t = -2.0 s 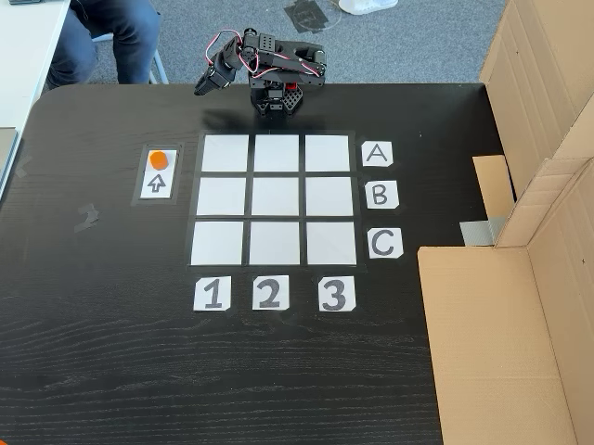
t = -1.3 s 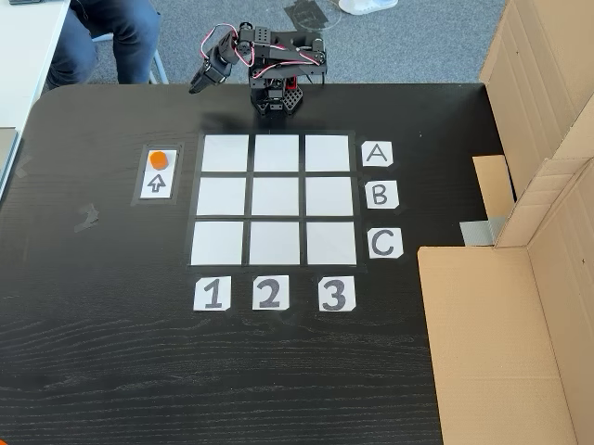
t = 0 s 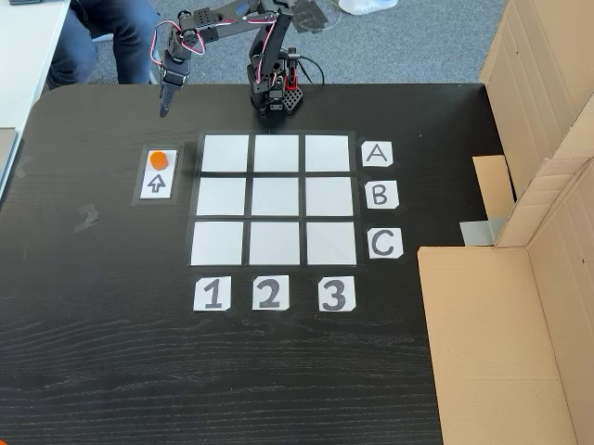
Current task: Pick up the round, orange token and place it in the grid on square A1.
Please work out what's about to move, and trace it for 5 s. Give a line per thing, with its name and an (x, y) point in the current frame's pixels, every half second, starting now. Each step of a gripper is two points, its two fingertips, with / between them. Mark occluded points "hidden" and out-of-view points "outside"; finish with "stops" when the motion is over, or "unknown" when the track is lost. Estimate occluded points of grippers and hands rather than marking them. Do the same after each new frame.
round orange token: (159, 160) (159, 160) (159, 160) (159, 160) (159, 160) (159, 160) (159, 160) (159, 157) (156, 147) (151, 126) (156, 93)
gripper: (162, 99)/(160, 117) (166, 131)/(168, 149) (177, 147)/(178, 166) (172, 152)/(172, 171) (164, 151)/(162, 171) (160, 153)/(157, 172) (160, 154)/(158, 170) (161, 154)/(159, 165) (163, 152)/(161, 163) (156, 132)/(154, 142) (158, 90)/(155, 99)

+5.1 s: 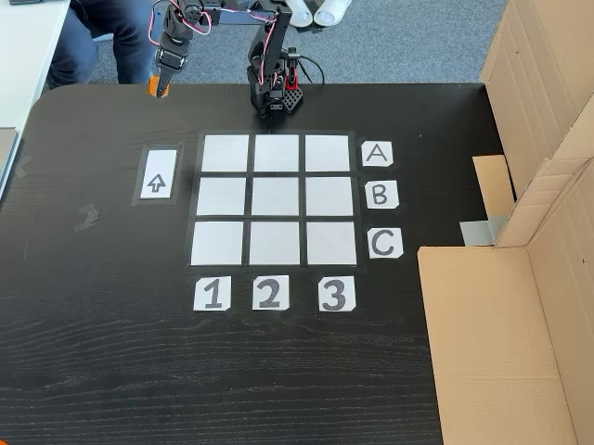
round orange token: (158, 86) (189, 101) (204, 120) (216, 136) (224, 143) stops
gripper: (162, 87)/(160, 96) (192, 101)/(192, 110) (209, 119)/(211, 128) (218, 136)/(221, 145) (225, 143)/(230, 152) (225, 145)/(230, 154) (224, 145)/(233, 163) (219, 142)/(228, 163) (203, 134)/(209, 154) (183, 113)/(190, 129) (166, 59)/(165, 71)

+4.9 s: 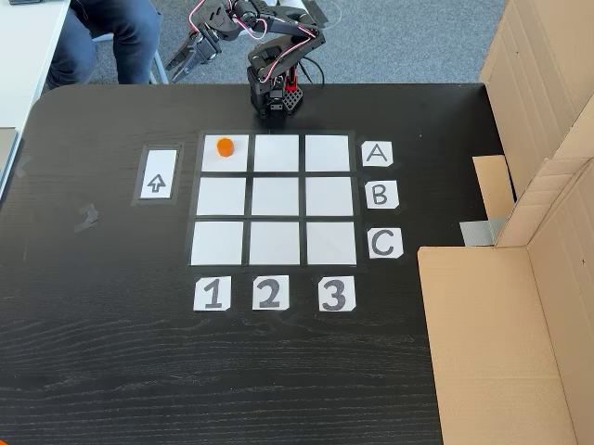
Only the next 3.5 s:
gripper: (168, 73)/(170, 86) (172, 14)/(166, 25) (180, 22)/(173, 30) (185, 58)/(182, 62) (187, 57)/(187, 57) (189, 70)/(189, 70) (192, 79)/(192, 79) (193, 80)/(193, 80)

